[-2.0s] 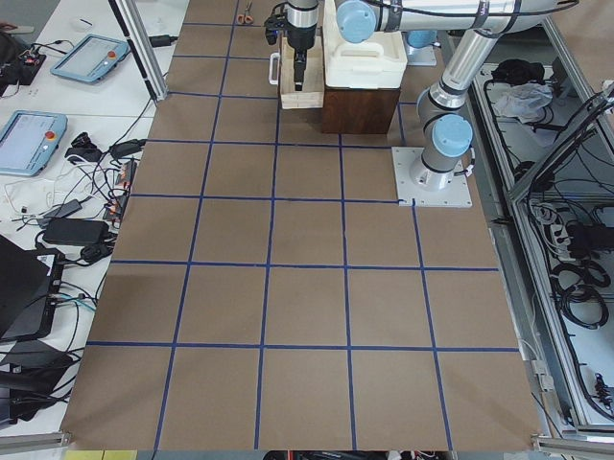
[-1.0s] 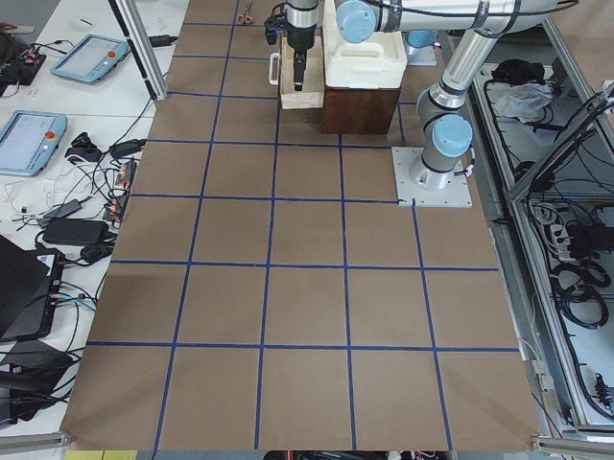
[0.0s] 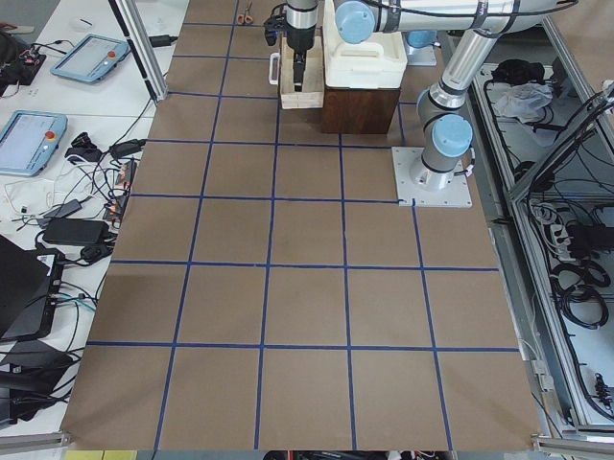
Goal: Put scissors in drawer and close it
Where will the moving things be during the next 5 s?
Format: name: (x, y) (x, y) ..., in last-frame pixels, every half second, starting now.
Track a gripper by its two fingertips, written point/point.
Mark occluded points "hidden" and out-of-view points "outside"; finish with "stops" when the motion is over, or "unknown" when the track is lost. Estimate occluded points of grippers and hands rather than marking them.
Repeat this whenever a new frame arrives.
robot's right gripper: outside outside outside outside outside (265, 7)/(248, 1) (258, 10)/(242, 4) (259, 13)/(243, 9) stops

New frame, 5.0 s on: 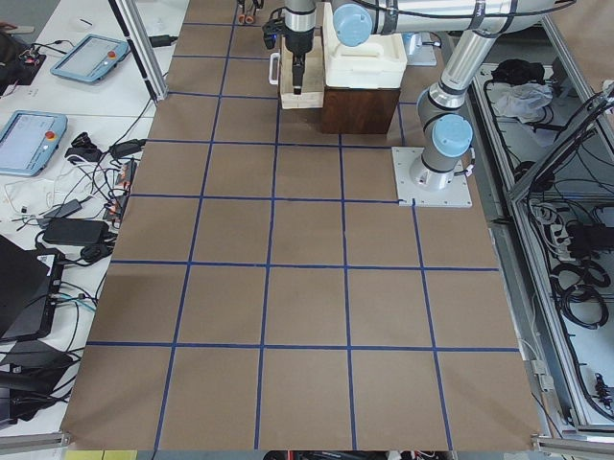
orange-handled scissors: (247, 14) (246, 13) (246, 11) hidden hidden hidden hidden (289, 32) (293, 39) (299, 50) (302, 59)
robot's right gripper: (255, 15)/(244, 12) (251, 14)/(245, 13) (251, 12)/(245, 11) outside outside outside outside (288, 25)/(280, 25) (300, 51)/(292, 51) (304, 56)/(296, 56) (303, 59)/(295, 59)

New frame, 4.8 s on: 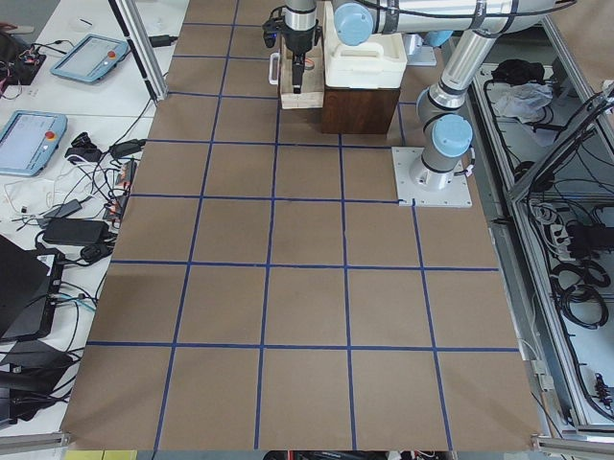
orange-handled scissors: (302, 56) (301, 63) (300, 70) (298, 78) stops
robot's left gripper: (297, 95)/(299, 76) (297, 95)/(299, 76) (297, 95)/(299, 76) (297, 95)/(299, 77) (297, 95)/(298, 77) (296, 94)/(297, 76) (283, 93)/(284, 75) (265, 86)/(267, 68) (257, 87)/(258, 70) (259, 90)/(258, 74) (262, 94)/(262, 79)
robot's right gripper: (304, 57)/(296, 57) (301, 61)/(293, 61) (302, 63)/(293, 63) (309, 59)/(286, 59) (298, 41)/(275, 38) (292, 2)/outside outside outside outside stops

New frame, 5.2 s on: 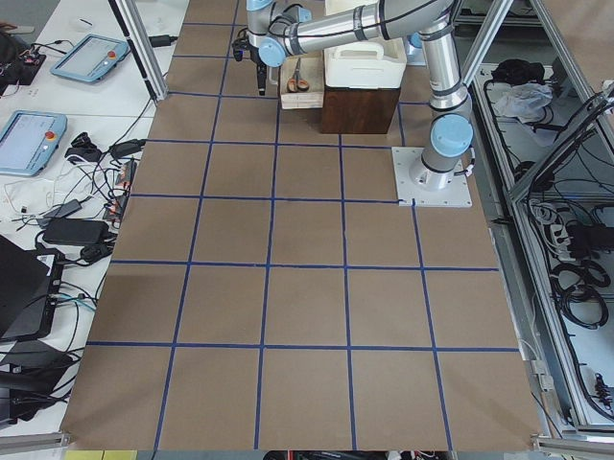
orange-handled scissors: (298, 78) (300, 78) (303, 78) (306, 78) (307, 78) (308, 78) (309, 78) (309, 78) (312, 78) (316, 78) (320, 78)
wooden drawer with white handle: (301, 73) (304, 73) (308, 73) (311, 73) (312, 73) (313, 73) (314, 73) (314, 73) (317, 73) (321, 73) (325, 73)
robot's left gripper: (264, 95)/(264, 80) (269, 92)/(269, 77) (273, 89)/(272, 74) (278, 89)/(277, 75) (279, 90)/(279, 76) (269, 83)/(268, 68) (274, 86)/(273, 71) (280, 88)/(278, 73) (285, 88)/(284, 73) (290, 89)/(288, 75) (295, 91)/(293, 77)

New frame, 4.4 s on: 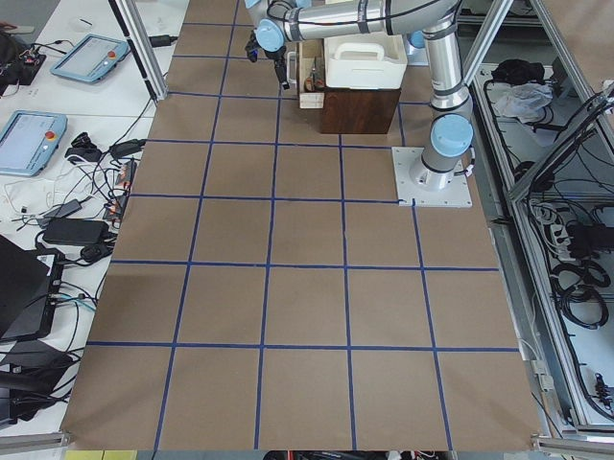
wooden drawer with white handle: (319, 73) (324, 73) (328, 73) (334, 72) (339, 72) stops
robot's left gripper: (288, 89)/(287, 75) (294, 91)/(292, 77) (298, 92)/(297, 78) (304, 92)/(302, 79) (309, 91)/(307, 78) (313, 91)/(311, 79) (313, 90)/(311, 78) (292, 85)/(290, 70) (265, 79)/(263, 61) (253, 71)/(256, 52) (259, 77)/(262, 57)

